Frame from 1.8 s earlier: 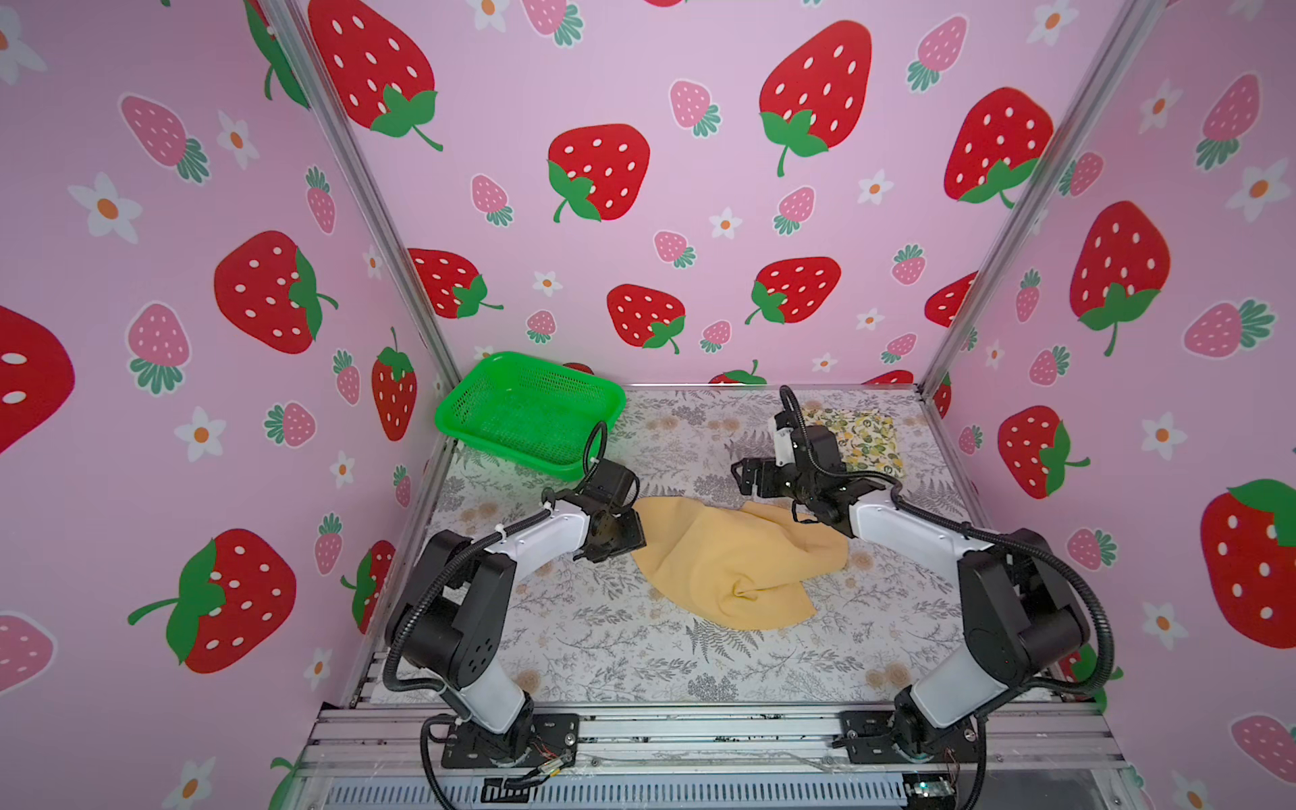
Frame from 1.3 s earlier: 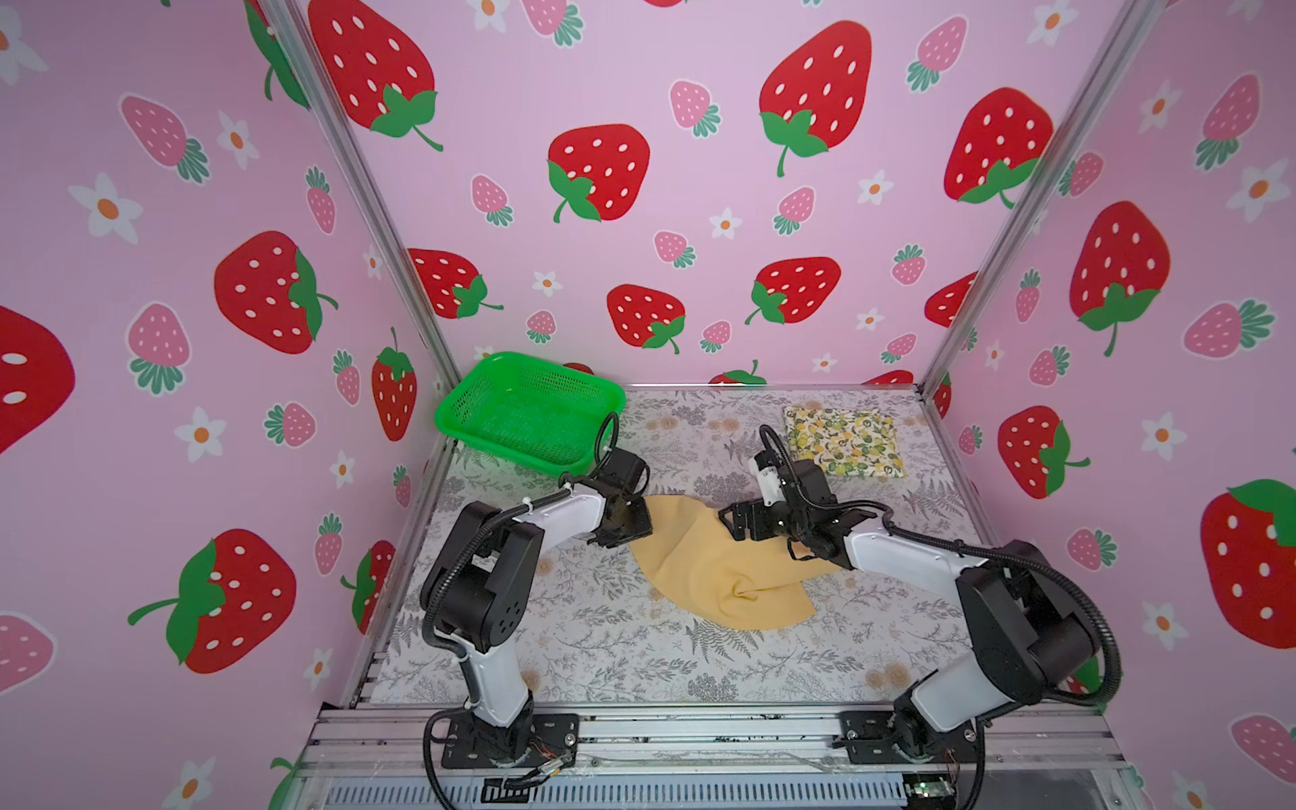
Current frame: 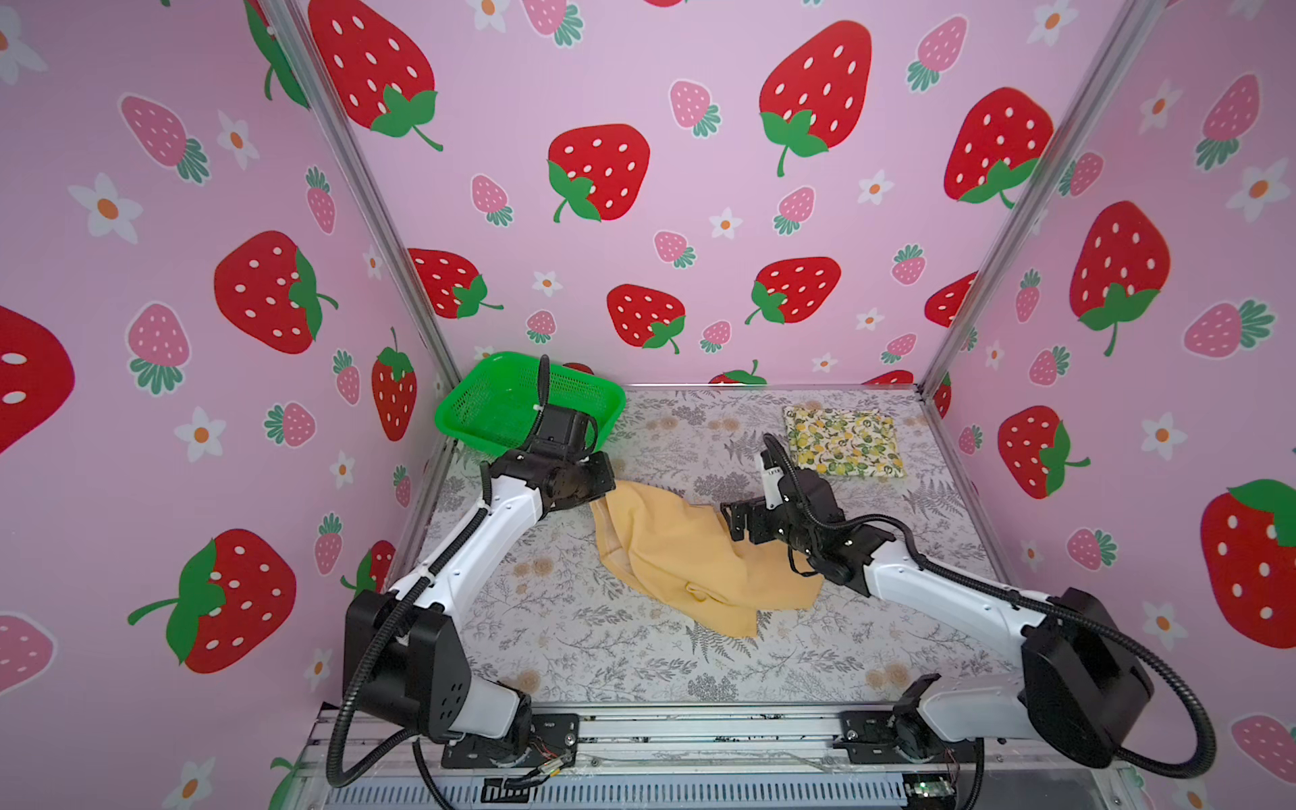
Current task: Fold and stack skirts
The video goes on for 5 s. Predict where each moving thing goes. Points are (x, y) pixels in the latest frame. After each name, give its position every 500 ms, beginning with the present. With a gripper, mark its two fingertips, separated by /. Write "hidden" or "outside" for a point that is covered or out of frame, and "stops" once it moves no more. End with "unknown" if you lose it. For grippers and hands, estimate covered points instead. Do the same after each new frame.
yellow-orange skirt: (703, 557) (707, 559) (707, 559) (706, 555) (700, 496) (690, 489) (695, 498) (716, 509) (738, 521) (729, 533) (725, 537)
robot's left gripper: (604, 480)/(604, 480) (597, 520)/(597, 520) (600, 525)/(600, 525) (602, 525)/(602, 525) (605, 434)/(605, 434) (597, 373)/(597, 373) (607, 490)/(607, 490) (679, 498)/(679, 498) (672, 551)/(672, 551) (628, 560)/(628, 560) (620, 568)/(620, 568)
robot's right gripper: (724, 506)/(768, 496) (740, 514)/(783, 508) (726, 513)/(755, 509) (735, 513)/(738, 513) (753, 437)/(755, 436) (777, 400)/(780, 400) (795, 478)/(798, 478) (826, 490)/(843, 494) (826, 475)/(876, 486) (808, 475)/(852, 484) (808, 483)/(821, 487)

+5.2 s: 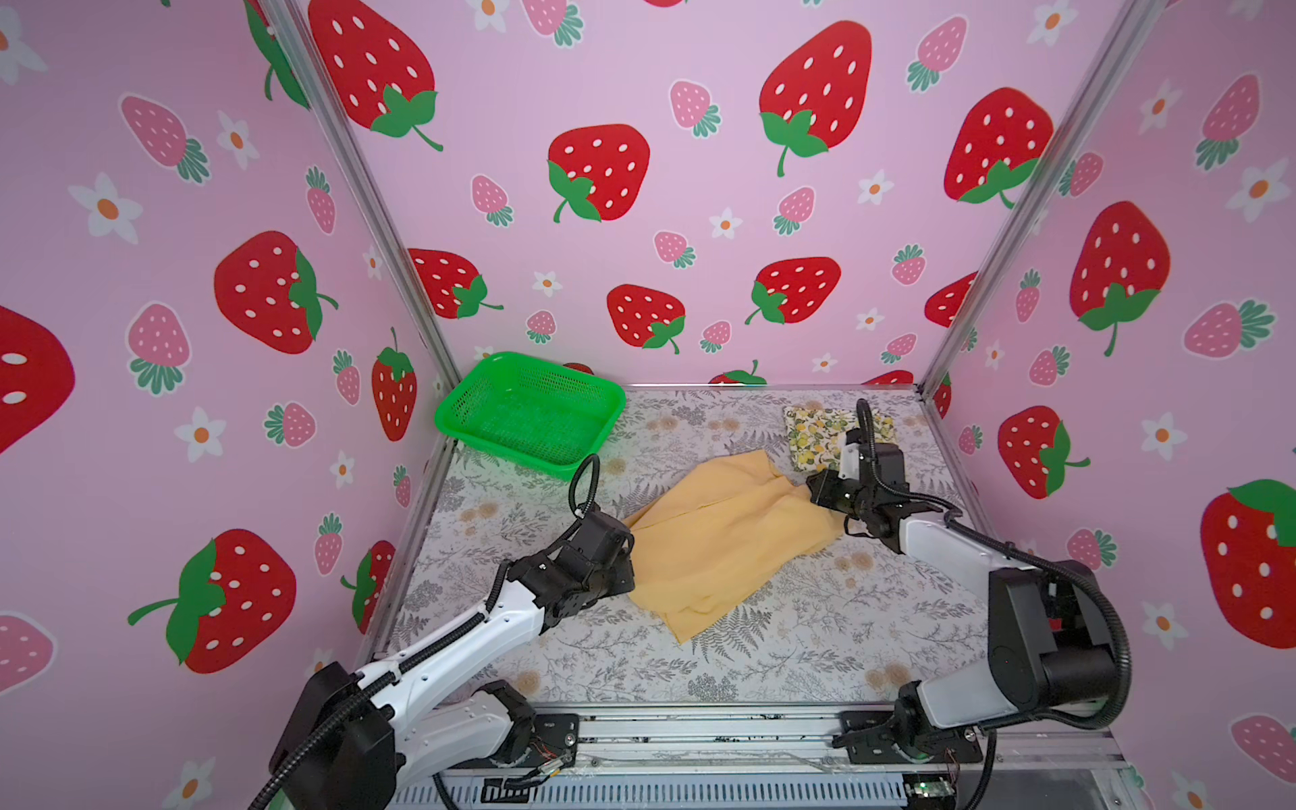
yellow-orange skirt: (725, 537) (723, 533) (713, 472) (711, 441) (703, 503) (699, 541) stops
robot's left gripper: (619, 567)/(619, 567) (612, 534)/(612, 534) (628, 366)/(628, 366) (597, 410)/(597, 410) (591, 554)/(591, 554) (563, 565)/(599, 543) (579, 555)/(616, 537) (594, 538)/(628, 519) (607, 549)/(634, 520) (614, 550)/(633, 524) (628, 539)/(628, 539)
robot's right gripper: (808, 480)/(812, 481) (810, 457)/(811, 457) (808, 364)/(809, 364) (810, 417)/(811, 417) (803, 549)/(825, 555) (780, 516)/(818, 526) (764, 509)/(794, 517) (766, 499)/(798, 504) (763, 482)/(805, 479) (754, 494)/(797, 485) (746, 500)/(789, 486)

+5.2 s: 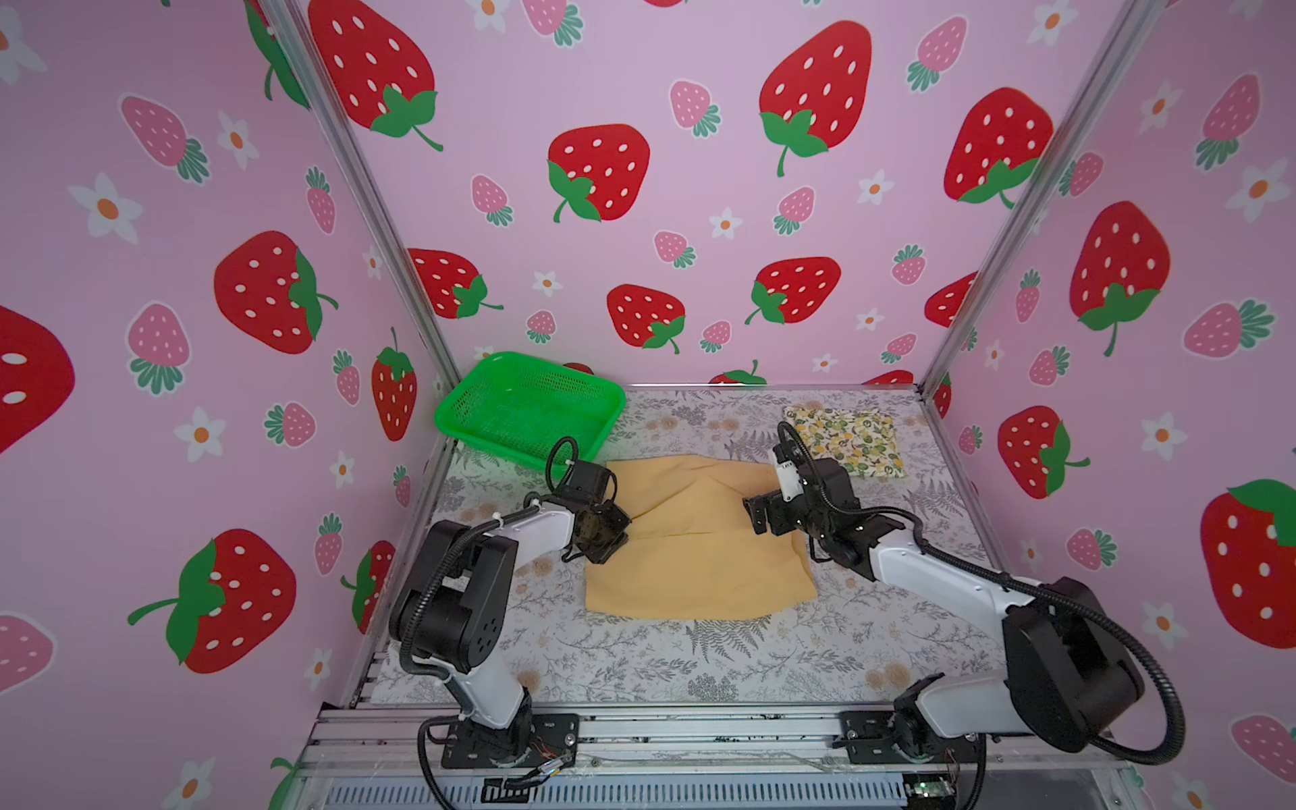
yellow-orange skirt: (699, 541) (698, 540) (697, 539) (696, 538) (696, 537) (695, 535) (695, 534) (696, 532) (692, 527) (681, 521) (678, 522)
robot's left gripper: (626, 536)/(626, 536) (604, 533)/(621, 513) (593, 536)/(608, 513) (588, 536)/(603, 514) (600, 549)/(617, 529) (600, 559)/(620, 541) (610, 544)/(627, 533) (622, 536)/(622, 536) (615, 453)/(615, 453) (605, 463)/(605, 462) (594, 463)/(594, 463)
robot's right gripper: (744, 501)/(787, 486) (725, 526)/(766, 499) (727, 554)/(760, 524) (739, 541)/(745, 537) (740, 530)/(743, 528) (739, 528)/(742, 526) (739, 528)/(743, 526) (742, 531)/(745, 529) (723, 512)/(733, 505) (708, 534)/(739, 511) (719, 538)/(742, 522)

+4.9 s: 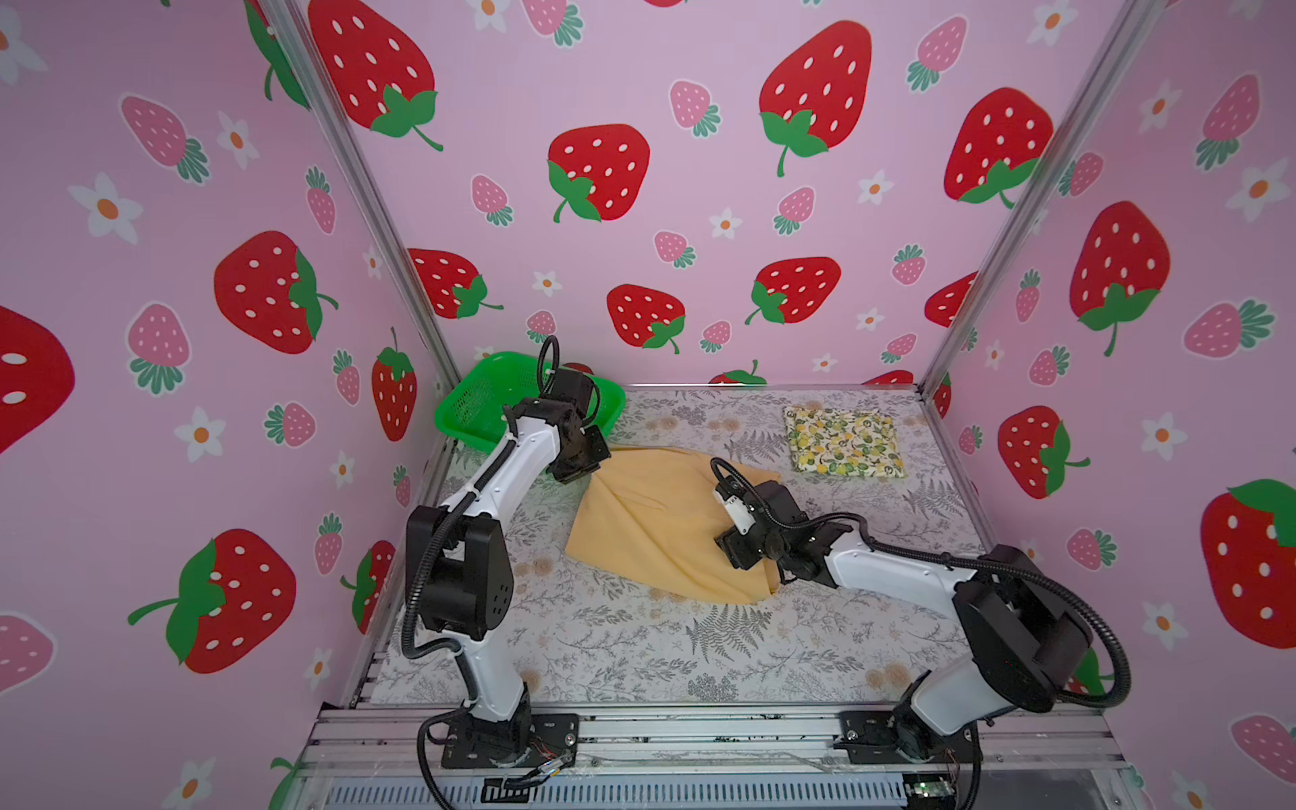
yellow-orange skirt: (678, 522) (676, 522) (676, 506) (678, 463) (691, 410) (727, 395) (711, 443) (685, 506) (677, 525) (671, 546) (666, 561)
robot's left gripper: (594, 464)/(594, 464) (592, 457)/(593, 457) (595, 441)/(595, 441) (620, 349)/(620, 349) (603, 302)/(603, 301) (633, 291)/(633, 291) (618, 345)/(618, 345) (593, 493)/(593, 492) (580, 543)/(580, 543) (554, 578)/(569, 563) (562, 566)/(597, 533)
robot's right gripper: (717, 539)/(742, 521) (732, 537)/(738, 533) (737, 518)/(739, 517) (759, 421)/(762, 420) (795, 378)/(797, 377) (825, 335)/(828, 334) (815, 410)/(818, 409) (770, 537)/(772, 536) (735, 577)/(738, 576) (717, 588)/(752, 572) (737, 528)/(785, 518)

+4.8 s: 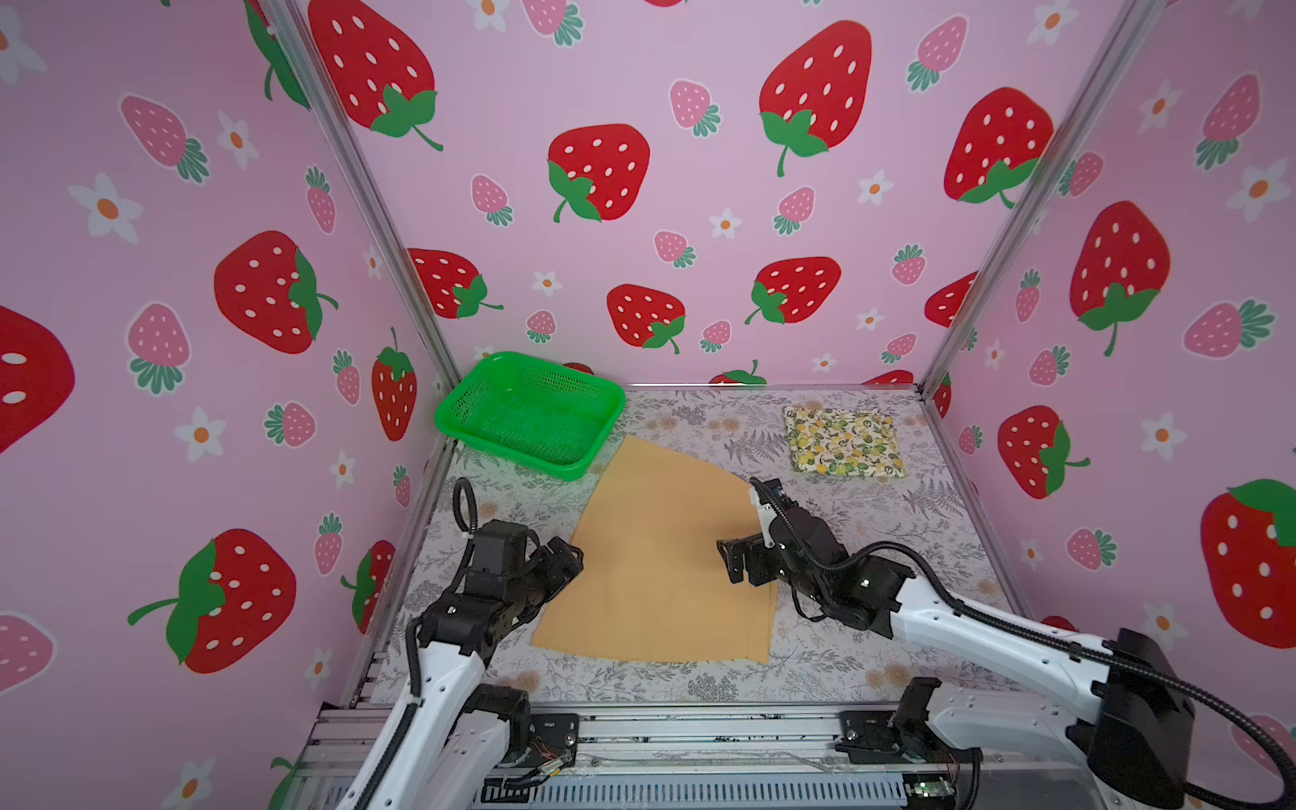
yellow-orange skirt: (666, 561) (666, 561) (668, 561) (677, 546) (686, 535) (686, 535) (686, 535) (686, 535) (686, 535) (688, 531) (691, 523)
robot's left gripper: (548, 582)/(579, 551) (583, 532)/(619, 502) (615, 514)/(651, 490) (646, 484)/(682, 464) (679, 455)/(717, 438) (606, 520)/(644, 493) (563, 581)/(593, 546) (555, 606)/(577, 576) (565, 590)/(577, 573) (566, 587)/(569, 584) (569, 536)/(570, 535)
robot's right gripper: (720, 543)/(768, 528) (743, 531)/(787, 525) (743, 519)/(784, 517) (758, 504)/(799, 507) (774, 472)/(818, 475) (736, 520)/(780, 502) (722, 551)/(763, 524) (716, 560)/(757, 532) (716, 564)/(757, 536) (719, 586)/(758, 556) (715, 615)/(751, 581)

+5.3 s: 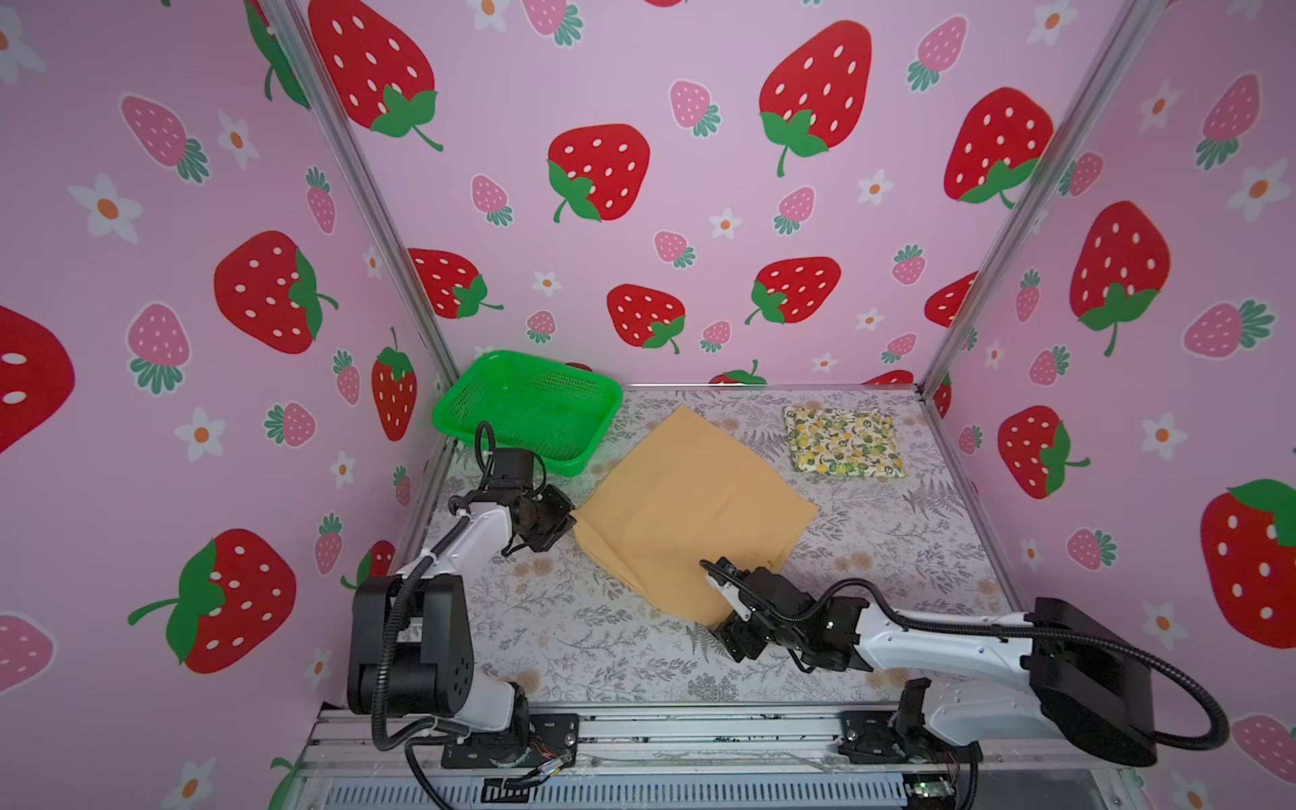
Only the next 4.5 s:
robot's left gripper: (573, 521)/(573, 520) (577, 513)/(578, 513) (577, 507)/(578, 506) (579, 502)/(579, 502) (573, 487)/(573, 486) (598, 460)/(599, 460) (638, 422)/(639, 421) (659, 418)/(660, 417) (665, 425)/(665, 425) (676, 421)/(687, 409)
robot's right gripper: (711, 630)/(739, 597) (712, 638)/(733, 610) (714, 638)/(731, 617) (717, 627)/(724, 618) (712, 627)/(715, 623) (705, 617)/(706, 615) (738, 579)/(740, 578) (761, 564)/(762, 564) (770, 558)/(772, 558) (780, 550)/(782, 550)

